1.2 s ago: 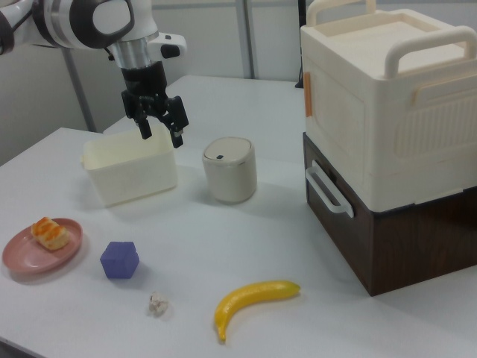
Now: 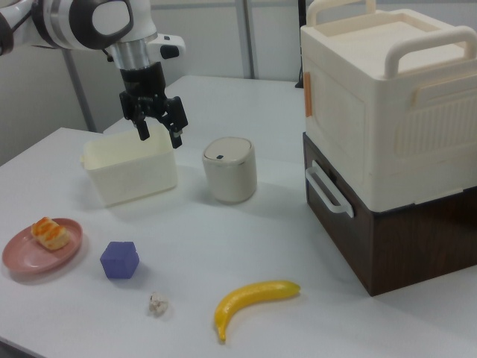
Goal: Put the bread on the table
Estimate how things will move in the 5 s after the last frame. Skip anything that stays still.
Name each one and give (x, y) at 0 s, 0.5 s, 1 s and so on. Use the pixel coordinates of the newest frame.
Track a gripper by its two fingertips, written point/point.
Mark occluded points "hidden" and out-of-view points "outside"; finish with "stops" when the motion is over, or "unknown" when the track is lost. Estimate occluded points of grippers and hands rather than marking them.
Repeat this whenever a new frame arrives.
bread with orange topping: (50, 233) (50, 233) (50, 233) (50, 233) (50, 233) (50, 233) (50, 233) (47, 228) (58, 219) (107, 210) (157, 201)
gripper: (176, 146)/(147, 139) (167, 160)/(135, 155) (147, 174)/(110, 176) (81, 191)/(44, 204) (48, 216)/(12, 237) (64, 219)/(33, 240) (64, 225)/(37, 243) (54, 235)/(51, 237) (38, 207)/(36, 209) (107, 194)/(106, 195) (160, 203)/(158, 204)

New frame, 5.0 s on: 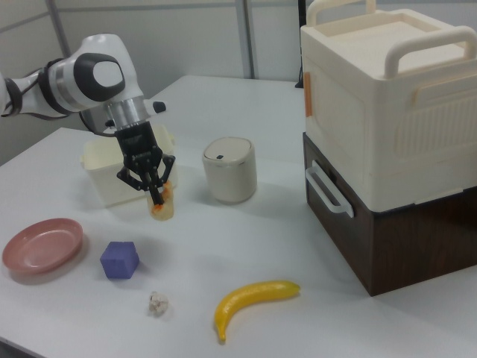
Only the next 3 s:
bread with orange topping: (160, 200) (168, 233) (177, 266) (180, 278) stops
gripper: (161, 205)/(159, 205) (177, 202)/(154, 208) (181, 162)/(146, 165) (174, 141)/(141, 137) (180, 130)/(151, 124) (178, 136)/(149, 130) (176, 140)/(147, 134)

